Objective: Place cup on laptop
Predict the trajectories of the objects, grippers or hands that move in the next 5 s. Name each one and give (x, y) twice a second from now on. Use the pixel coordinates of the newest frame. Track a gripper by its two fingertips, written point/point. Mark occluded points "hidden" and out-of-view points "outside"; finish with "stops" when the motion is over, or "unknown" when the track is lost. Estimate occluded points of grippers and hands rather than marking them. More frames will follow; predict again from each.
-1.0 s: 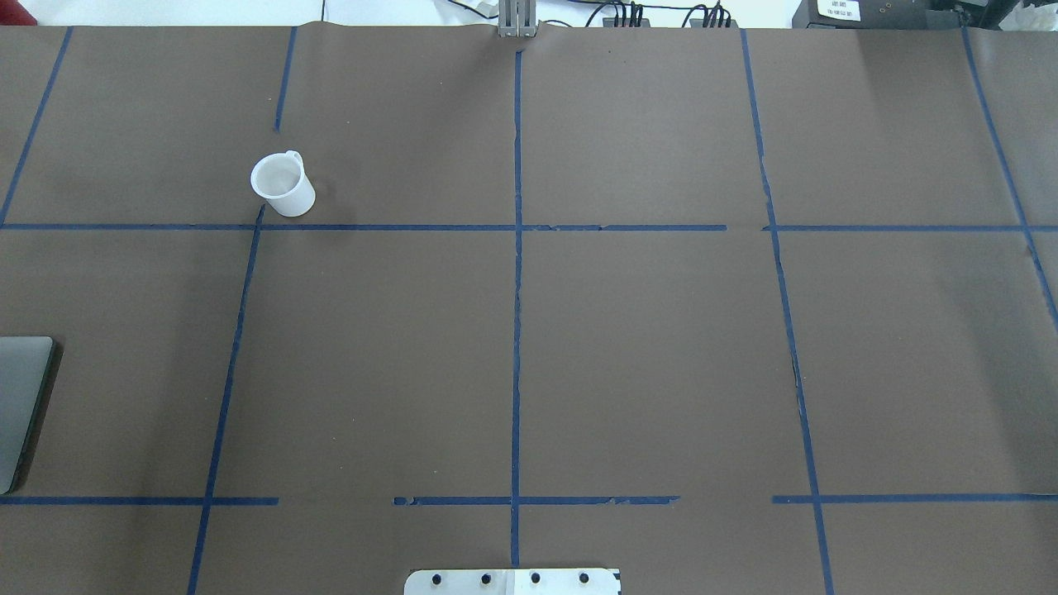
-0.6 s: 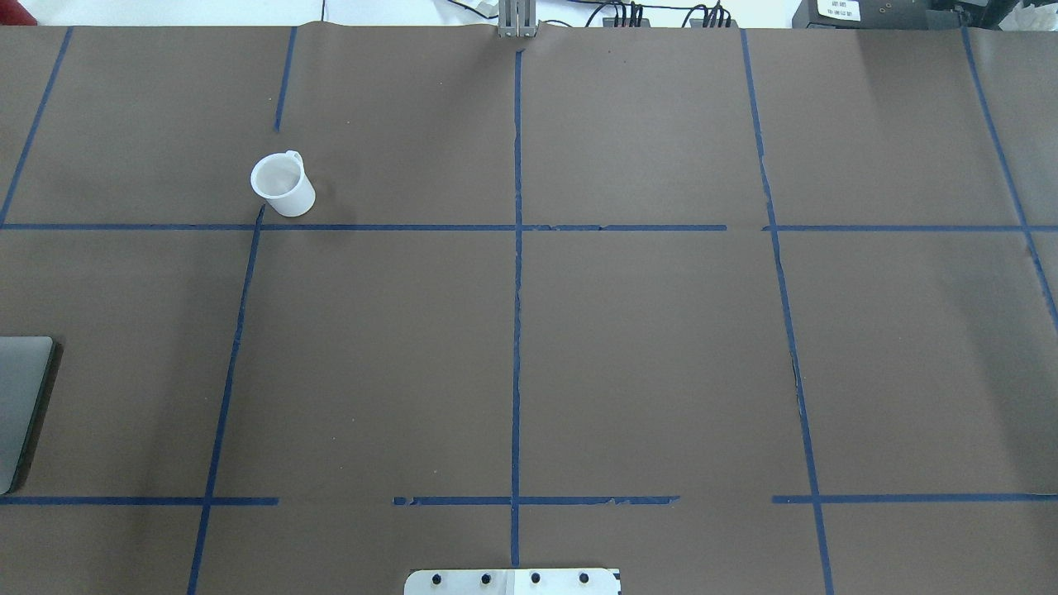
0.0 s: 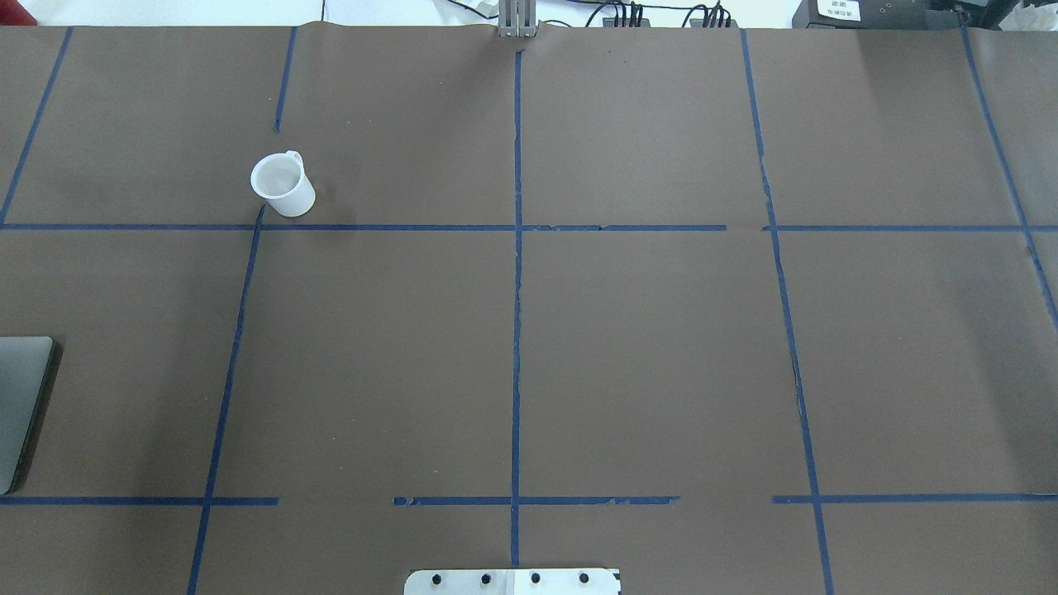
white cup with handle: (284, 183) (284, 183) (284, 183) (284, 183) (284, 183) (284, 183) (286, 185) (230, 148) hidden hidden hidden
robot's left gripper: outside outside (109, 124)/(165, 139) (226, 107)/(281, 118) (274, 140)/(324, 149) (284, 164)/(320, 170) (296, 173)/(309, 174) (263, 130)/(273, 131) (73, 108)/(84, 110) outside outside

